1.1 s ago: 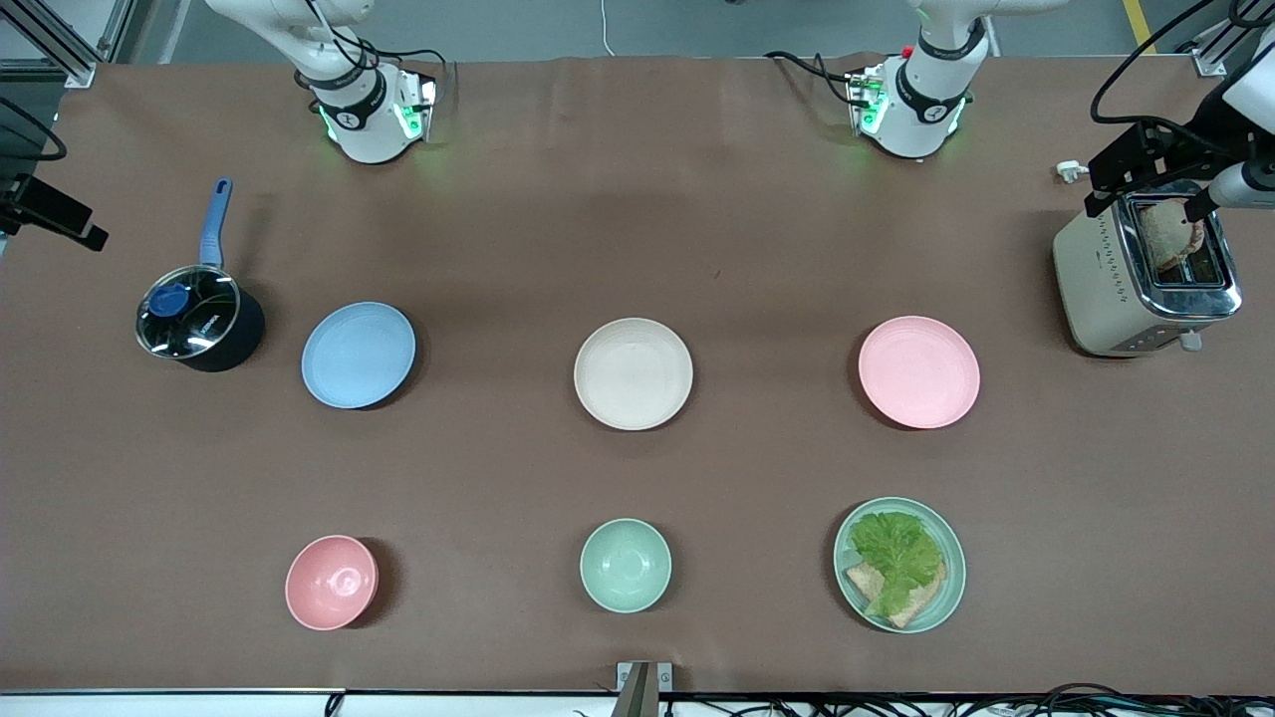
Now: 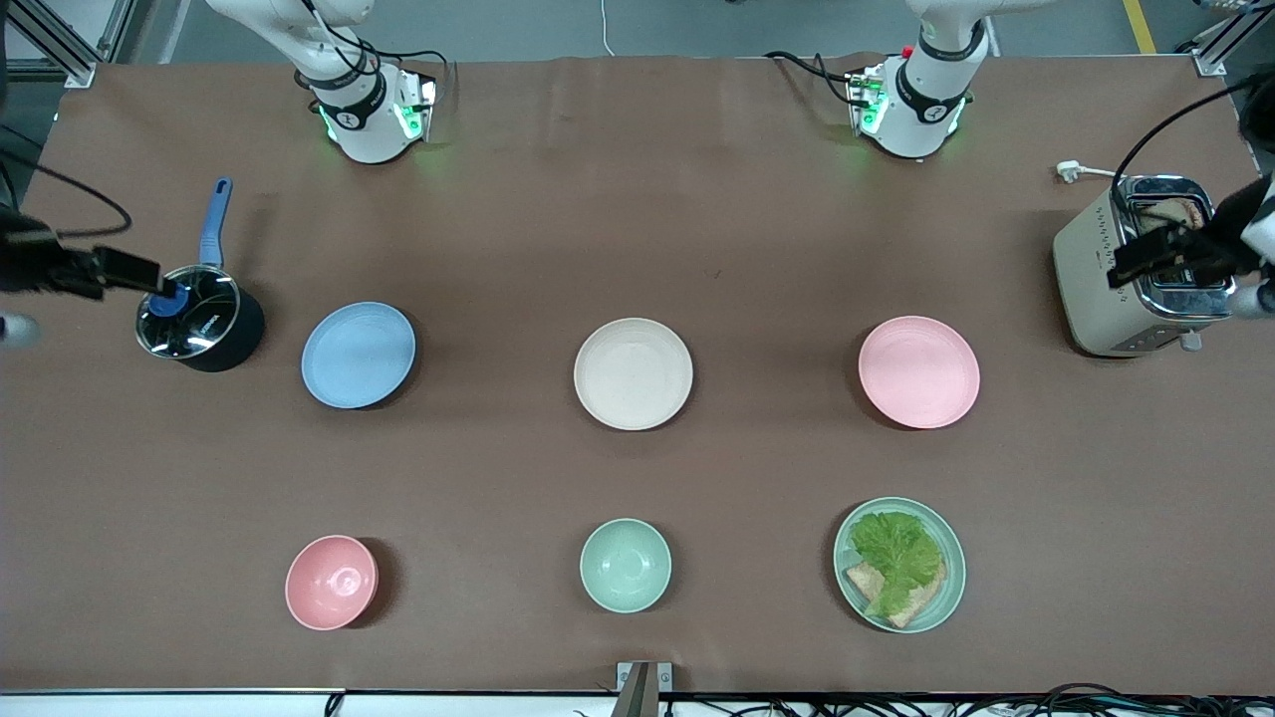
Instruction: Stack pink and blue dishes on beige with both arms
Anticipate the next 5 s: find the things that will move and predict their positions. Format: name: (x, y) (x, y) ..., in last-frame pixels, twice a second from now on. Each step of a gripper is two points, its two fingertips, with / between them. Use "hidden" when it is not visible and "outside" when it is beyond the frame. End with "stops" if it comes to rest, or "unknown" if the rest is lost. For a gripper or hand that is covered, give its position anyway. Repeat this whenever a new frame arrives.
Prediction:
blue plate: (359, 354) (359, 354) (359, 354) (359, 354) (361, 355) (364, 356) (342, 358) (295, 351) (394, 372) (526, 373) (583, 366)
pink plate: (918, 370) (918, 370) (918, 370) (918, 370) (851, 368) (781, 365) (665, 350) (637, 376) stops
robot's left gripper: (1112, 285)/(1191, 284) (1046, 357)/(1109, 361) (987, 386)/(1031, 392) (961, 385)/(984, 389) (955, 386)/(958, 386) (844, 366)/(847, 366) (717, 339)/(720, 339) (691, 366)/(693, 366) (686, 367)/(691, 366) (699, 384)/(734, 377) (899, 389)/(974, 380)
robot's right gripper: (108, 297)/(174, 294) (197, 372)/(242, 358) (237, 387)/(280, 372) (277, 383)/(312, 366) (300, 381)/(324, 370) (320, 376)/(323, 375) (299, 375)/(301, 374) (236, 363)/(239, 363) (336, 380)/(339, 380) (465, 374)/(468, 374) (552, 352)/(556, 352)

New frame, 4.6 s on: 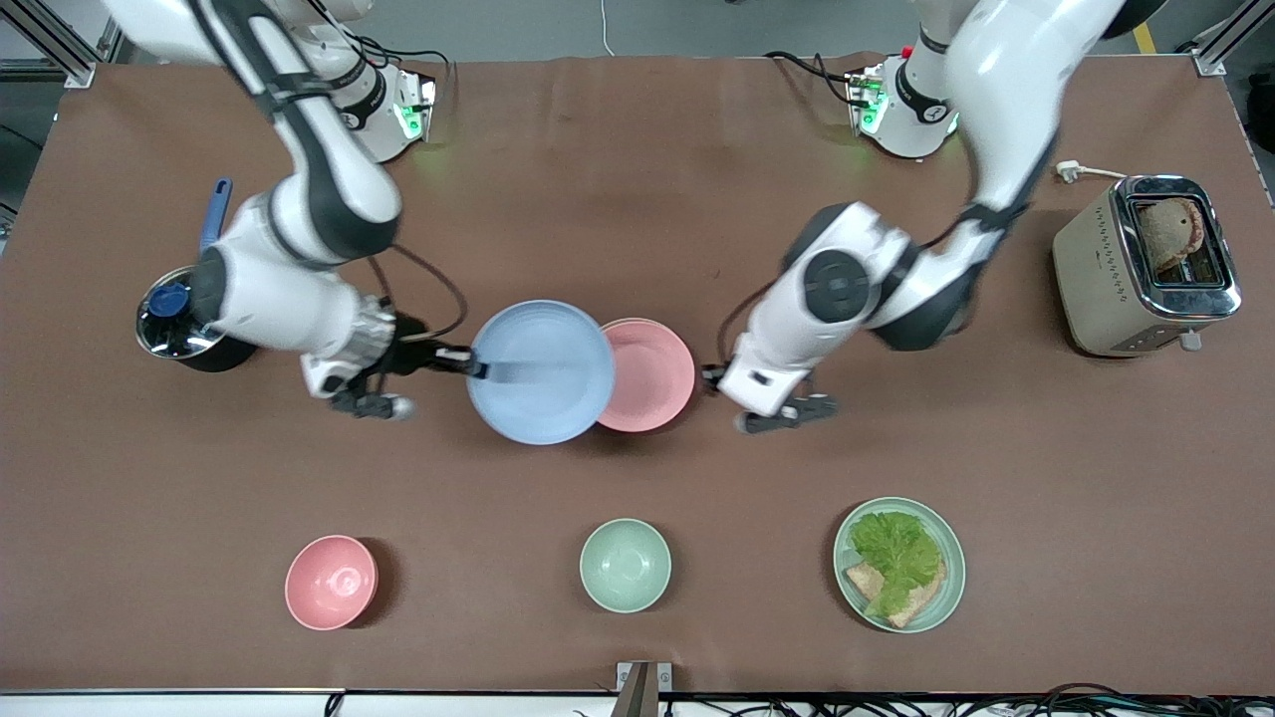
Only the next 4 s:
blue plate: (540, 372) (588, 365) (628, 359) stops
robot's left gripper: (710, 389)/(750, 380) (924, 384)/(1001, 377) (1056, 269)/(1154, 272) (1114, 223)/(1210, 224) (1121, 215)/(1218, 215) (1105, 218)/(1199, 220) (1095, 228)/(1187, 231) (1096, 231)/(1189, 234) (1104, 231)/(1197, 233)
robot's right gripper: (477, 372)/(481, 372) (556, 352)/(560, 352) (574, 358)/(577, 358) (569, 359)/(580, 359) (530, 358)/(573, 357) (314, 320)/(373, 323) (87, 285)/(157, 301) (26, 237)/(107, 250) (26, 243)/(108, 253)

